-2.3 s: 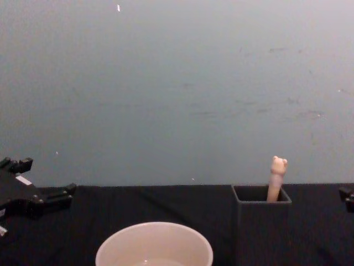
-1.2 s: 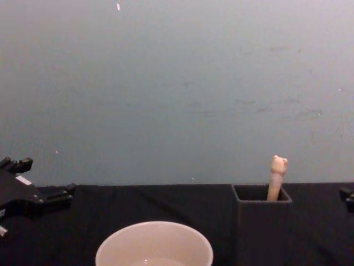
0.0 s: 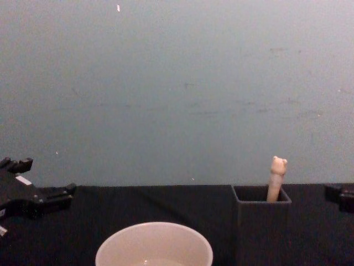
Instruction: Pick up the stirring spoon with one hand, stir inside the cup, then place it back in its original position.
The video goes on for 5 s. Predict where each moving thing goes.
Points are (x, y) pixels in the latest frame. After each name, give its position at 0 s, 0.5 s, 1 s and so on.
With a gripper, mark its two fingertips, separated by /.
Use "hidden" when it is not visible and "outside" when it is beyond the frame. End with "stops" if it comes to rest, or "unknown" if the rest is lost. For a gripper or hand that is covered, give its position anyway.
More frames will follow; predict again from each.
metal spoon with bear-shaped handle: (269, 213) (269, 213) (269, 213) (269, 213) (269, 213) (269, 213) (272, 212) (275, 212) (273, 199) (270, 183) (278, 141)
robot's right gripper: (329, 191)/outside (294, 190)/(327, 172) (271, 178)/(304, 165) (262, 176)/(295, 165) (261, 175)/(294, 164) (263, 175)/(292, 165) (271, 172)/(285, 167) (275, 171)/(283, 168) (273, 169)/(281, 167) (271, 145)/(278, 143) (285, 93)/(292, 92)

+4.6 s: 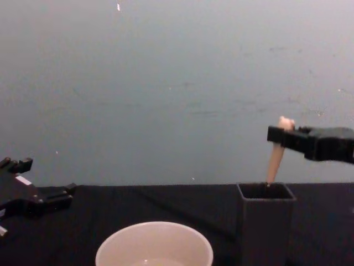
metal spoon with bear-shaped handle: (270, 180) (280, 131) (244, 112) (204, 147) (180, 199) (167, 224) (151, 233) (150, 224) (164, 221) (182, 229) (162, 244)
robot's right gripper: (273, 135)/(280, 133) (287, 80)/(295, 79) (264, 43)/(272, 44) (205, 89)/(212, 89) (178, 148)/(186, 145) (162, 174)/(170, 169) (143, 184)/(152, 178) (138, 181)/(147, 175) (166, 168)/(175, 164) (178, 181)/(185, 175) (156, 197)/(164, 190)

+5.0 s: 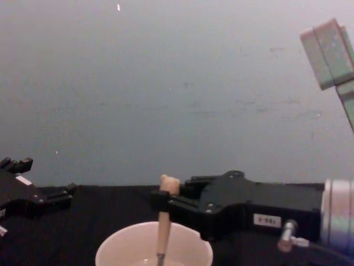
metal spoon with bear-shaped handle: (162, 244) (138, 231) (151, 215) (181, 221) (171, 239) (156, 240) (153, 228) (158, 233) (162, 235) (163, 221) (163, 208)
robot's right gripper: (156, 197)/(164, 190) (127, 187)/(136, 180) (139, 169)/(148, 164) (175, 176)/(183, 170) (163, 206)/(171, 198) (138, 195)/(147, 188) (150, 175)/(159, 169) (172, 174)/(180, 168) (140, 190)/(148, 182) (130, 175)/(140, 169) (149, 164)/(158, 159)

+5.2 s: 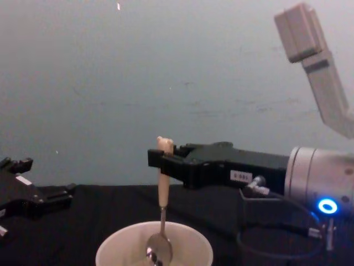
metal spoon with bear-shaped handle: (163, 202) (187, 169) (215, 138) (255, 117) (279, 117) (280, 139) (271, 169) (269, 190) (269, 199) (273, 203) (273, 205)
robot's right gripper: (154, 156)/(163, 152) (174, 125)/(183, 123) (218, 82)/(226, 83) (264, 63)/(272, 65) (287, 65)/(294, 66) (284, 89)/(291, 89) (272, 123)/(279, 122) (267, 147)/(274, 146) (267, 155)/(274, 154) (273, 160)/(280, 160) (274, 161)/(282, 161)

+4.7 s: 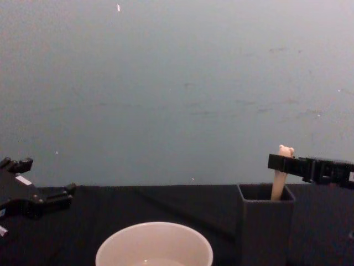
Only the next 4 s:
robot's right gripper: (274, 162)/(282, 162) (274, 161)/(281, 161) (268, 160)/(283, 160) (261, 160)/(291, 159) (289, 98)/(330, 94) (306, 166)/(349, 151) (305, 204)/(347, 189) stops

